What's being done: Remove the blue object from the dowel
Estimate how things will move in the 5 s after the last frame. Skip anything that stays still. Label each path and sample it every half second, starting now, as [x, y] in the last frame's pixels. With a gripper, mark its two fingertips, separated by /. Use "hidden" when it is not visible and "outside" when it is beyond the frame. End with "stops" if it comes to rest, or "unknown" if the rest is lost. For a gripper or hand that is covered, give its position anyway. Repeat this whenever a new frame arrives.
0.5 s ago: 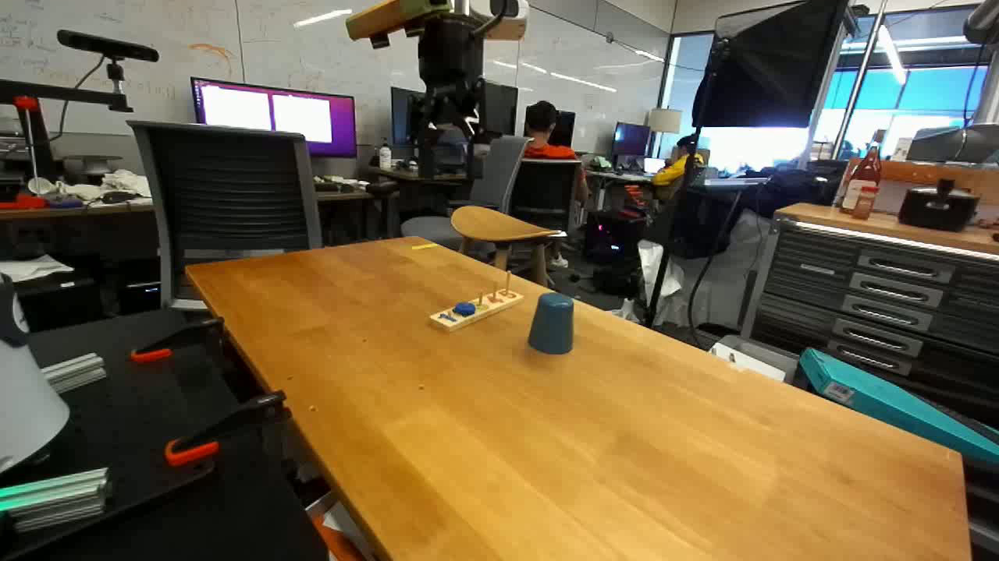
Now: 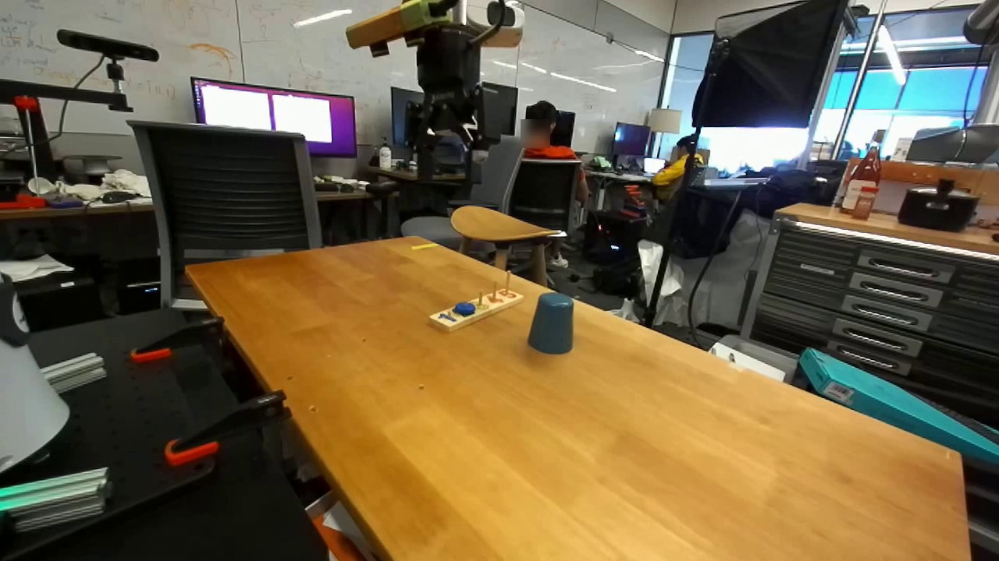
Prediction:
blue disc: [464, 309] [464, 309] [464, 309] [464, 309] [464, 309] [462, 307] [463, 307] [461, 307] [463, 305] [479, 284] [496, 281]
gripper: [474, 185]/[428, 185] [447, 242]/[406, 236] [468, 275]/[431, 266] [479, 292]/[444, 281] [480, 307]/[447, 295] [473, 312]/[454, 305] [477, 312]/[445, 298] [470, 312]/[448, 301] [471, 309]/[457, 302] [481, 291]/[466, 285] [515, 283]/[500, 278]

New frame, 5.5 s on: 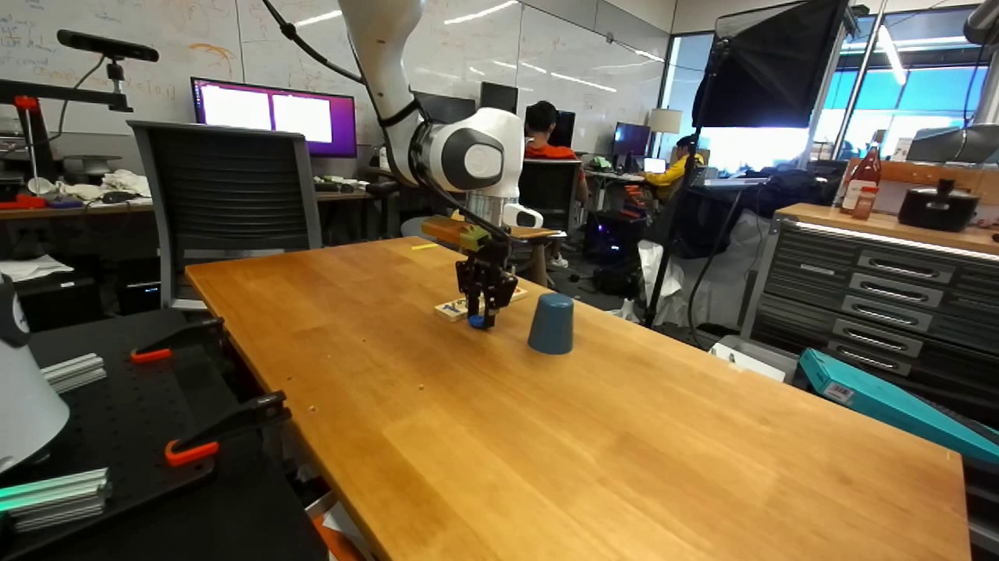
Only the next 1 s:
gripper: [489, 326]/[474, 319] [497, 288]/[468, 277] [499, 200]/[464, 194]

